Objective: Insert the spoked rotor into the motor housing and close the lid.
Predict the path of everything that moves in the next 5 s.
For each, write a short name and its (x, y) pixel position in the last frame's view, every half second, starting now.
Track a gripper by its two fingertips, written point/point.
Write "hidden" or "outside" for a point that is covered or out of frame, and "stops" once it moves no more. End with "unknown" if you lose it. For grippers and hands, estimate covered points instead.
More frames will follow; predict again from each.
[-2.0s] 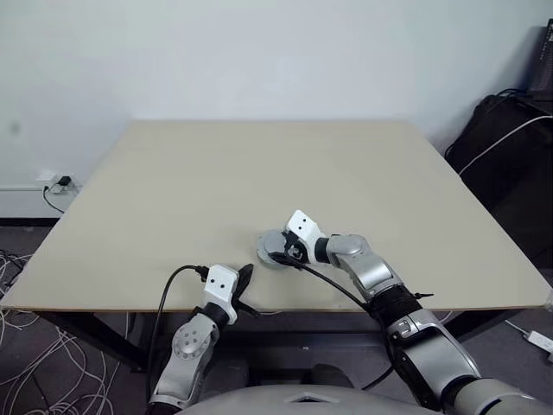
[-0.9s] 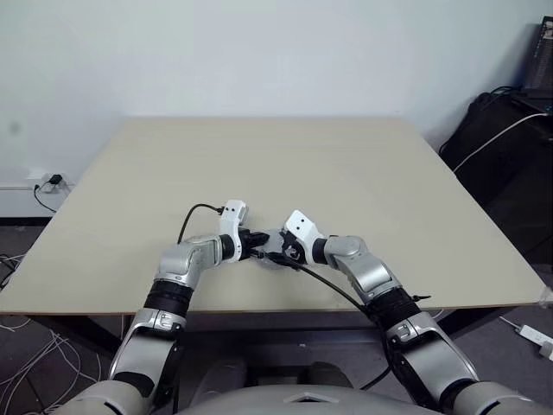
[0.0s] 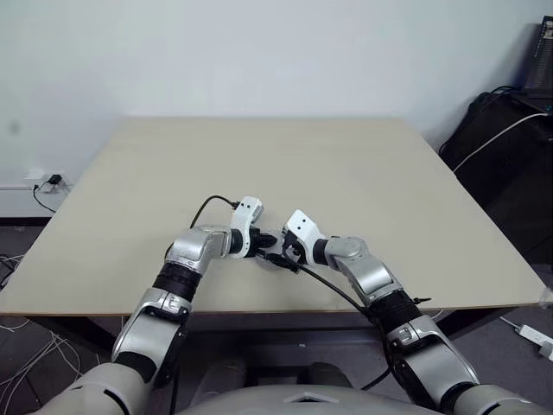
left gripper: (277, 239)/(270, 257) (277, 242)/(270, 259) (279, 241)/(271, 259) (279, 241)/(271, 259) (278, 241)/(270, 259) (273, 242)/(265, 259) (263, 240)/(256, 259) (259, 240)/(252, 260) stops
right gripper: (264, 256)/(283, 233) (276, 269)/(296, 246) (285, 264)/(299, 257) (289, 248)/(295, 260) (279, 247)/(287, 261) (273, 245)/(282, 260) (274, 249)/(282, 262) (272, 253)/(281, 265) (266, 252)/(278, 267) (267, 244)/(279, 263) (267, 247)/(277, 263)

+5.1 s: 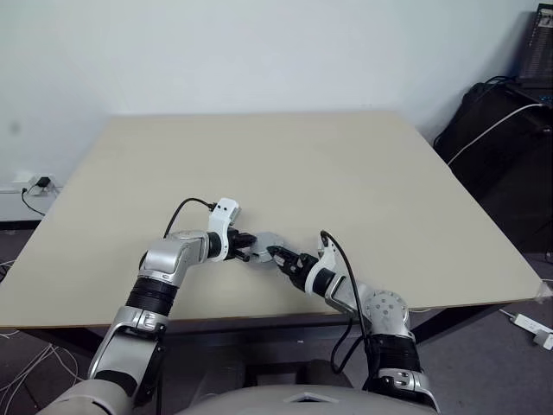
grey round motor housing with lid: (265, 250) (264, 249) (265, 246) (268, 238) (270, 229) (256, 234) (245, 240) (243, 244) (238, 244) (228, 234) (223, 211)
left gripper: (257, 239)/(251, 259) (254, 237)/(250, 258) (252, 238)/(248, 258) (249, 247)/(244, 267) (248, 251)/(241, 270) (250, 242)/(244, 263) (251, 236)/(246, 258) (250, 239)/(245, 261) (243, 238)/(240, 259) (234, 227)/(232, 246) (229, 201)/(228, 219)
right gripper: (267, 248)/(276, 263) (270, 251)/(278, 263) (272, 249)/(279, 260) (279, 240)/(283, 252) (283, 231)/(286, 243) (270, 236)/(275, 249) (260, 241)/(266, 255) (259, 245)/(265, 258) (264, 245)/(270, 258) (283, 255)/(296, 259) (297, 266)/(325, 255)

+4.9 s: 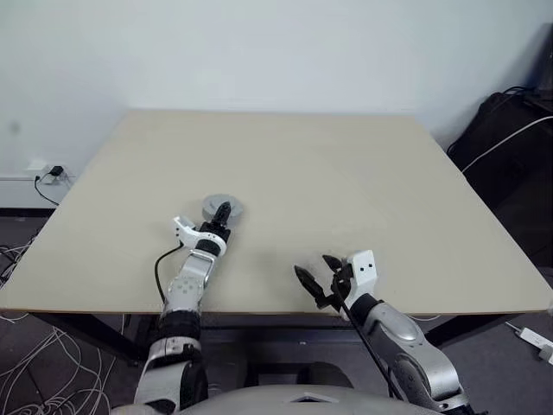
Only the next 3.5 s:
grey round motor housing with lid: (222, 211) (228, 212) (214, 220) (216, 222) (221, 220) stops
left gripper: (228, 201)/(227, 219) (235, 201)/(232, 218) (225, 209)/(220, 226) (199, 258)/(227, 252) (185, 245)/(220, 247) (190, 244)/(226, 248) (196, 243)/(231, 250) (198, 244)/(232, 251)
right gripper: (295, 265)/(322, 255) (305, 266)/(336, 254) (302, 268)/(332, 257) (304, 262)/(336, 253) (327, 254)/(363, 249) (334, 260)/(370, 257) stops

